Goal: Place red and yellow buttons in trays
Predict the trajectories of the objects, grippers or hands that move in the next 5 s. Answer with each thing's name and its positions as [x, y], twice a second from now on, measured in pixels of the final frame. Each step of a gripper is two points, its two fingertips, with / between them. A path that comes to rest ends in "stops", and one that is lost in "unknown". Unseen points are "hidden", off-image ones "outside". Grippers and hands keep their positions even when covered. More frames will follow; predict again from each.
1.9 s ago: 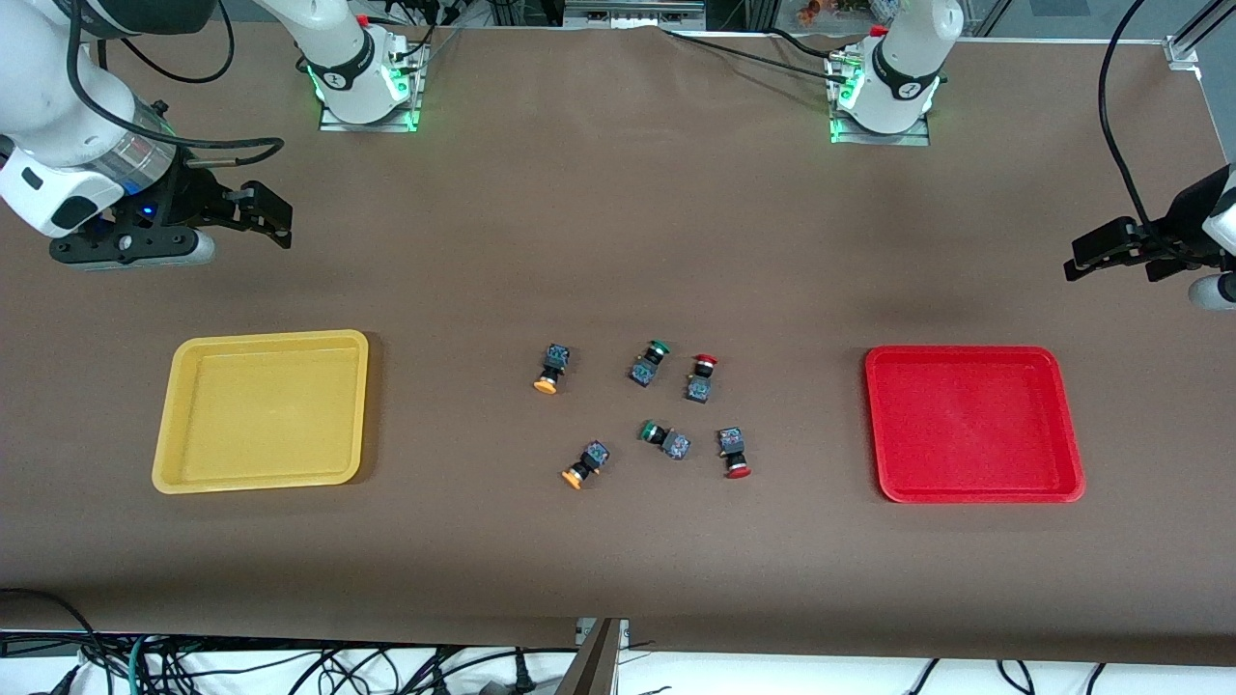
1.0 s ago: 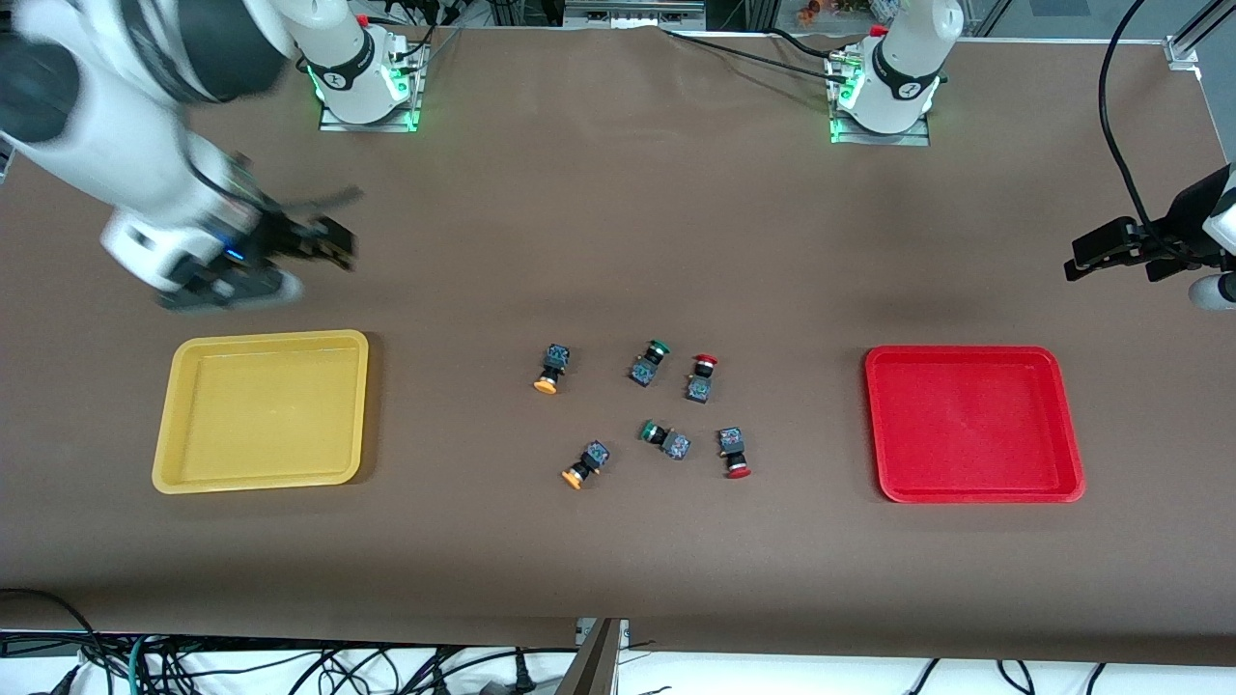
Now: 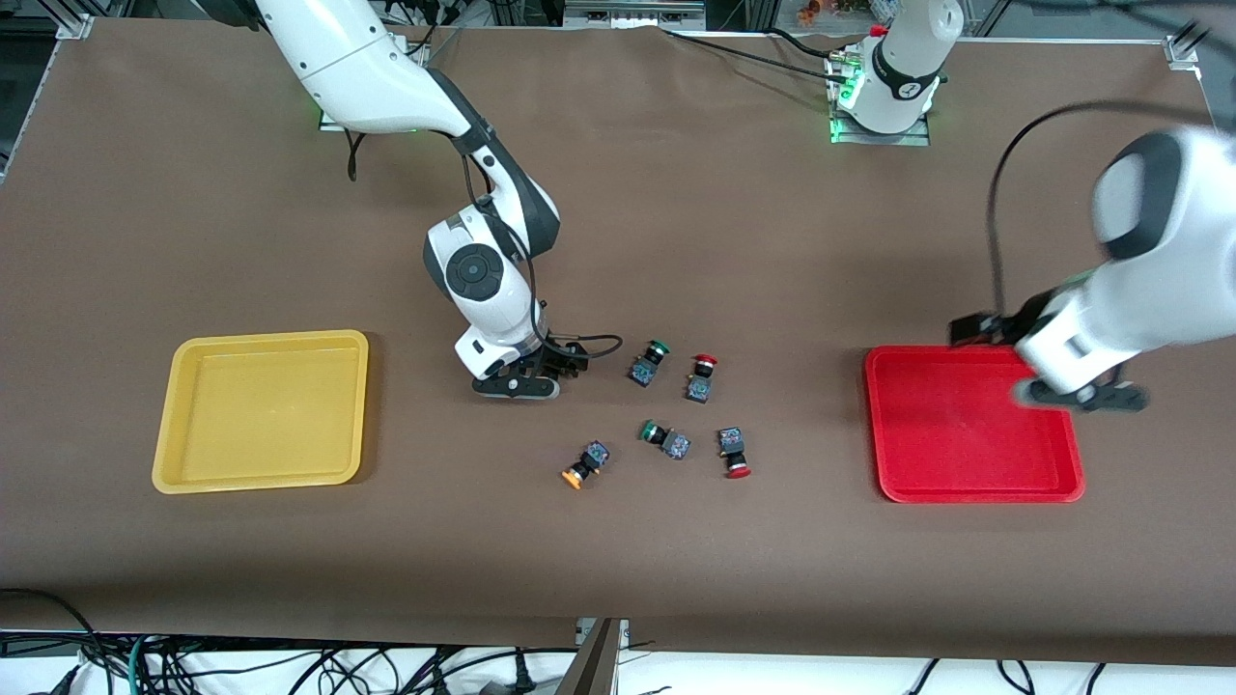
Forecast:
yellow push button: [552, 369] [546, 370] [476, 373] [337, 384] [277, 395] [286, 401] stops
yellow push button: [585, 463] [585, 463] [585, 463] [585, 463] [585, 463] [585, 463] [585, 463] [583, 462] [582, 462] [535, 453] [472, 441]
red push button: [732, 452] [732, 452] [732, 452] [732, 452] hidden hidden hidden hidden [912, 404] hidden hidden
robot's left gripper: [952, 341]/[1018, 346] [837, 422]/[890, 414] [726, 446]/[776, 432] [712, 454]/[761, 444] [717, 453]/[756, 445] [728, 455]/[750, 450] [832, 440]/[857, 436] [923, 413]/[947, 414] [908, 406]/[931, 410] [889, 397]/[940, 405] [802, 379]/[855, 394]
robot's right gripper: [525, 371]/[573, 373] [536, 380]/[563, 381] [482, 381]/[500, 381] [319, 402]/[338, 397] [270, 415]/[293, 408] [315, 420]/[365, 412] [476, 428]/[527, 437] [547, 460]/[591, 473] [559, 463]/[598, 475] [570, 464]/[594, 472] [468, 454]/[494, 454]

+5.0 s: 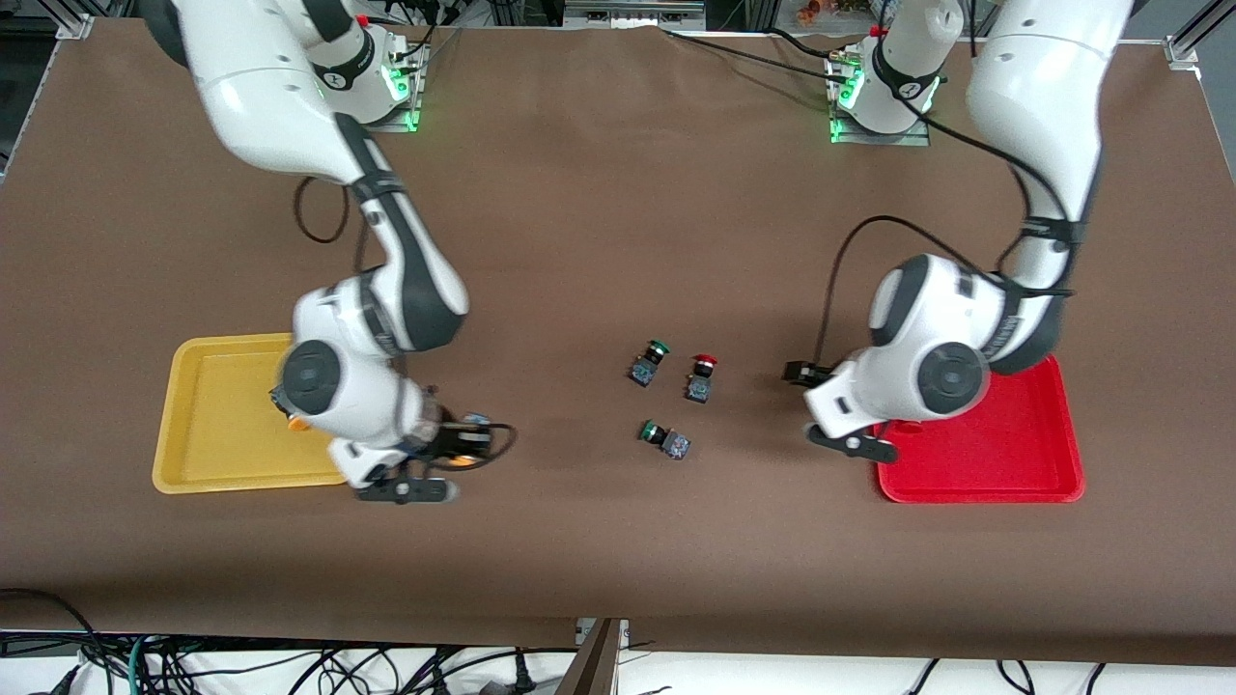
yellow push button: [469, 440] [368, 402] [338, 387] stops
red push button: [701, 376] hidden hidden hidden hidden hidden hidden [1010, 427] stops
robot's left gripper: [795, 379]/[848, 394] [667, 381]/[717, 387] [677, 390]/[723, 397] [689, 388]/[711, 391] [776, 411]/[800, 412] [894, 410]/[919, 418] [997, 421]/[1019, 433] [993, 423]/[1027, 445] [994, 405]/[1048, 438] [1041, 328]/[1117, 352] [1056, 250]/[1139, 252]
robot's right gripper: [458, 453]/[484, 453] [327, 411]/[349, 405] [332, 397]/[362, 389] [326, 386]/[375, 379] [274, 308]/[338, 302] [210, 252]/[284, 247] [183, 257]/[261, 254] stops

